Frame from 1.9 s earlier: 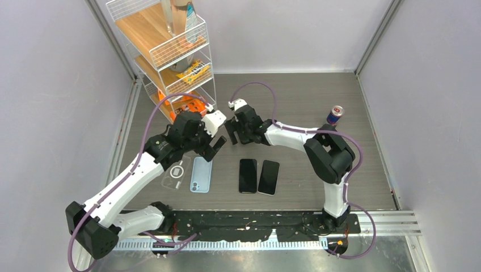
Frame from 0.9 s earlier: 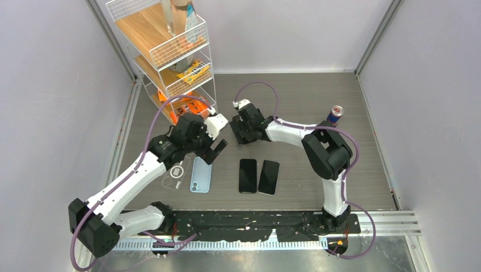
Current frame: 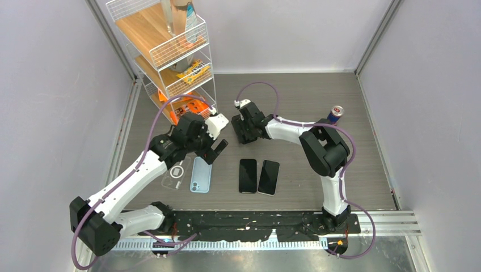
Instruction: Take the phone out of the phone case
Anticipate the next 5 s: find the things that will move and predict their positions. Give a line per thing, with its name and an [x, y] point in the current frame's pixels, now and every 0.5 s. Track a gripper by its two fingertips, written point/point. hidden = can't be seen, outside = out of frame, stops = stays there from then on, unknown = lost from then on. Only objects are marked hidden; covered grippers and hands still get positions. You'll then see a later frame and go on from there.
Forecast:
black phone in dark case: [243, 129] [250, 134] [258, 135] [260, 136] [260, 136] [259, 135] [262, 136] [264, 125] [262, 118] [262, 121] [263, 123]
robot's left gripper: [203, 136]/[218, 153] [203, 134]/[219, 151] [210, 128]/[227, 140] [213, 128]/[229, 139] [212, 130]/[228, 141] [212, 130]/[228, 141] [211, 130]/[227, 141] [210, 118]/[228, 127] [233, 107]/[246, 112] [248, 114]/[257, 114] [258, 119]/[259, 119]
robot's right gripper: [240, 138]/[255, 131] [248, 143]/[262, 135] [256, 143]/[270, 134] [260, 148]/[273, 140] [256, 145]/[271, 136] [253, 141]/[268, 131] [254, 140]/[267, 132] [258, 131]/[270, 120] [257, 125]/[269, 111] [255, 129]/[265, 115] [257, 130]/[268, 116]

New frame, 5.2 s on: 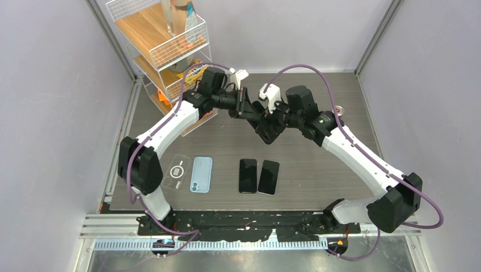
black phone in dark case: [263, 123] [256, 122] [243, 121] [241, 127] [242, 126] [242, 127] [241, 130] [243, 132] [246, 135] [250, 140] [253, 144]
robot's left gripper: [259, 118]/[260, 118] [252, 117]/[254, 118] [237, 119]/[237, 121] [235, 124]/[235, 127] [237, 122]/[237, 124] [237, 121]/[237, 127] [237, 105]/[239, 119] [240, 112]/[241, 115] [242, 118]/[242, 119] [243, 124]/[244, 125] [245, 129]/[246, 129]
robot's right gripper: [258, 130]/[269, 116] [260, 125]/[274, 106] [263, 125]/[273, 103] [257, 142]/[257, 121] [253, 144]/[252, 133] [251, 139]/[250, 137] [253, 141]/[252, 139] [254, 141]/[254, 139] [256, 144]/[257, 142] [261, 148]/[261, 146] [265, 152]/[265, 149]

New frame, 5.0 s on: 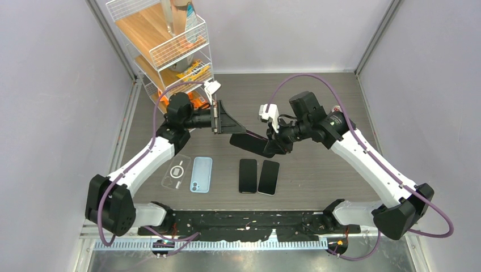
black phone in dark case: [253, 144] [255, 146] [251, 144] [251, 137] [251, 134] [251, 137] [251, 140] [252, 141] [250, 147] [250, 151] [253, 153]
robot's left gripper: [245, 129]/[246, 128] [245, 133]/[246, 132] [244, 134]/[244, 134] [237, 132]/[240, 132] [220, 134]/[225, 154] [233, 141]/[233, 154] [236, 146]/[236, 148] [241, 148]/[240, 152] [238, 155]/[236, 160] [239, 160]/[236, 167] [239, 158]/[236, 164]
robot's right gripper: [265, 151]/[265, 149] [266, 153]/[267, 150] [263, 149]/[263, 146] [260, 143]/[260, 140] [265, 142]/[265, 139] [263, 145]/[263, 143] [264, 149]/[264, 146] [263, 149]/[263, 146] [260, 153]/[260, 150] [261, 158]/[259, 156] [262, 163]/[261, 160]

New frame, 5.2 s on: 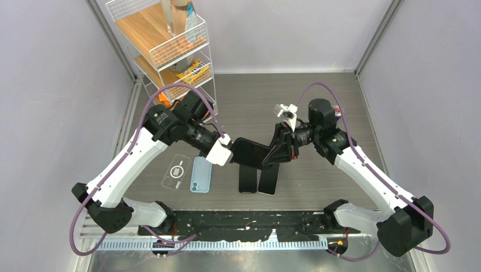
black phone in dark case: [253, 154] [252, 147] [253, 145] [252, 147] [251, 149] [246, 150] [246, 142] [249, 138] [251, 142] [251, 145] [250, 147]
robot's left gripper: [238, 156]/[235, 162] [232, 148]/[224, 167] [224, 127]/[223, 155] [246, 136]/[245, 153] [249, 150]/[249, 152] [240, 149]/[240, 151] [240, 145]/[241, 148] [246, 140]/[246, 143] [246, 144]/[247, 154] [247, 155]/[247, 158] [243, 156]/[243, 158]
robot's right gripper: [262, 163]/[261, 160] [262, 155]/[262, 153] [265, 153]/[265, 150] [264, 152]/[265, 149] [265, 154]/[265, 151] [266, 151]/[268, 131] [261, 141]/[261, 126] [259, 137]/[258, 135] [257, 144]/[257, 141] [258, 146]/[258, 142] [256, 139]/[255, 130]

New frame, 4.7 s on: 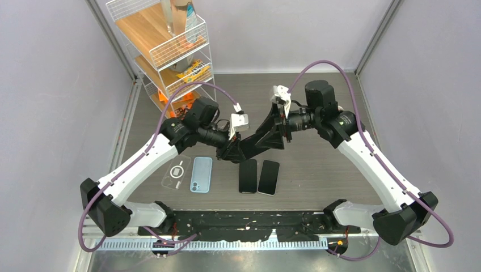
black phone in dark case: [250, 147] [249, 148] [246, 151] [244, 151] [240, 150] [239, 151] [238, 153] [238, 156] [230, 144] [232, 142] [236, 142]
robot's left gripper: [245, 156]/[245, 159] [243, 155]/[243, 158] [239, 159]/[240, 162] [236, 154]/[237, 157] [232, 153]/[232, 157] [230, 152]/[230, 156] [230, 152]/[230, 156] [229, 155]/[229, 159] [222, 148]/[222, 152] [229, 152]/[230, 155] [231, 152]/[231, 155]
robot's right gripper: [257, 144]/[256, 132] [253, 138]/[253, 134] [251, 142]/[250, 140] [251, 144]/[250, 141] [250, 147]/[248, 144] [249, 148]/[248, 145] [249, 147]/[248, 145] [260, 137]/[257, 127] [265, 146]/[265, 126] [255, 151]/[253, 135] [253, 150]/[251, 139]

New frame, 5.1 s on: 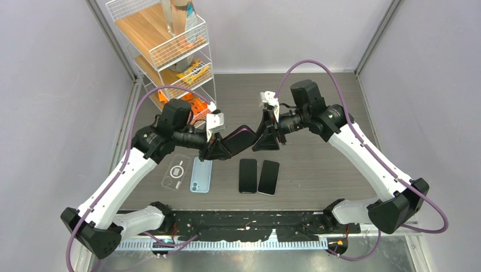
black phone in dark case: [236, 141] [237, 143] [235, 156] [235, 168] [235, 152] [236, 146] stops
robot's left gripper: [232, 152]/[232, 155] [232, 154]/[233, 157] [230, 166]/[229, 169] [231, 177]/[229, 180] [229, 159]/[229, 162] [229, 154]/[230, 157] stops
robot's right gripper: [253, 149]/[251, 141] [253, 149]/[252, 146] [254, 161]/[253, 158] [255, 158]/[255, 155] [267, 156]/[264, 144] [264, 153]/[262, 143] [261, 149]/[259, 140] stops

